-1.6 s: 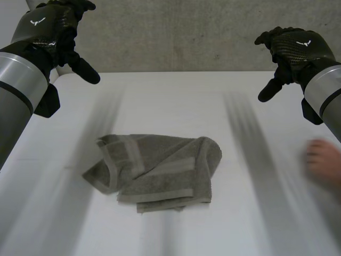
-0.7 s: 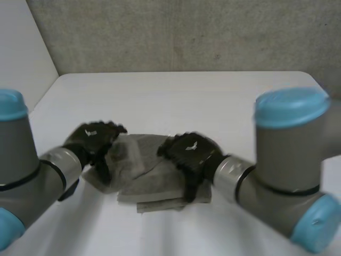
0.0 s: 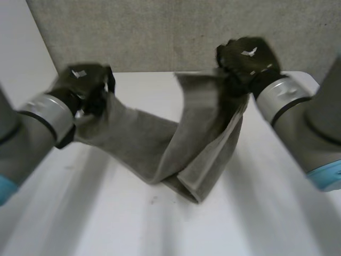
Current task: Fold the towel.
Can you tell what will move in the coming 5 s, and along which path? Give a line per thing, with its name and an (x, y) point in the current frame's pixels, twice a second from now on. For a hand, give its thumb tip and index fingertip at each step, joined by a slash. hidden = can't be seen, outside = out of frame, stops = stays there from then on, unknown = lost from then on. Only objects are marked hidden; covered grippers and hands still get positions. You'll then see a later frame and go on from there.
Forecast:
gray towel: (172, 134) (170, 143) (169, 152) (178, 148) (203, 126) (212, 121) (218, 120) (215, 125) (198, 138) (182, 151) (177, 80)
left robot hand: (100, 111)/(112, 90) (93, 136)/(110, 105) (87, 161)/(107, 121) (91, 177)/(113, 132) (111, 178)/(131, 135) (127, 178)/(145, 138) (141, 177)/(158, 140) (144, 171)/(159, 140) (130, 159)/(144, 137) (115, 147)/(128, 133) outside
right robot hand: (230, 86)/(220, 65) (226, 107)/(209, 82) (221, 127)/(198, 99) (224, 115)/(200, 86) (237, 55)/(225, 28) (258, 37)/(249, 14) (280, 29)/(273, 11) (287, 41)/(281, 26) (274, 82)/(265, 67) (260, 122)/(249, 108) outside

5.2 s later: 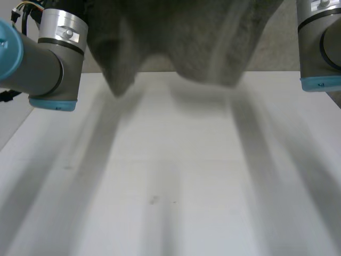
gray towel: (178, 29) (165, 133) (172, 131) (172, 132) (173, 133) (173, 133) (174, 133) (174, 133) (174, 132) (175, 139) (180, 148)
left robot hand: outside (124, 156)/(136, 139) (104, 172)/(124, 142) (90, 174)/(109, 146) (80, 175)/(97, 149) (84, 166)/(98, 146) (88, 158)/(99, 144) (86, 162)/(98, 144) (86, 156)/(97, 143) (59, 149)/(69, 139) (69, 149)/(79, 139)
right robot hand: outside (243, 144)/(231, 128) (280, 136)/(274, 123) (284, 136)/(278, 123) (286, 137)/(281, 124) (286, 137)/(281, 124) (286, 137)/(281, 124) (286, 138)/(280, 125) (286, 138)/(281, 125) (299, 150)/(291, 138) (290, 150)/(280, 136)

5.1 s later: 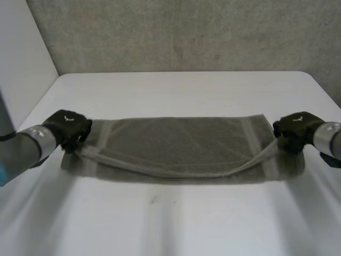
gray towel: (181, 149) (182, 137) (180, 139) (180, 139) (180, 138) (180, 138) (197, 139) (209, 141) (192, 143) (182, 144) (183, 144)
left robot hand: (73, 149)/(83, 140) (87, 123)/(94, 111) (78, 105)/(93, 61) (94, 148)/(108, 126) (98, 138)/(115, 102) (94, 151)/(113, 112) (96, 153)/(115, 114) (84, 147)/(104, 105) (108, 137)/(124, 92) (141, 142)/(156, 98) (149, 154)/(162, 114)
right robot hand: (287, 149)/(277, 135) (276, 116)/(270, 103) (281, 103)/(275, 61) (241, 141)/(232, 122) (241, 131)/(231, 97) (287, 165)/(275, 136) (313, 147)/(306, 132) (249, 98)/(240, 79) (216, 124)/(200, 93) (214, 159)/(197, 121) (238, 170)/(224, 144)

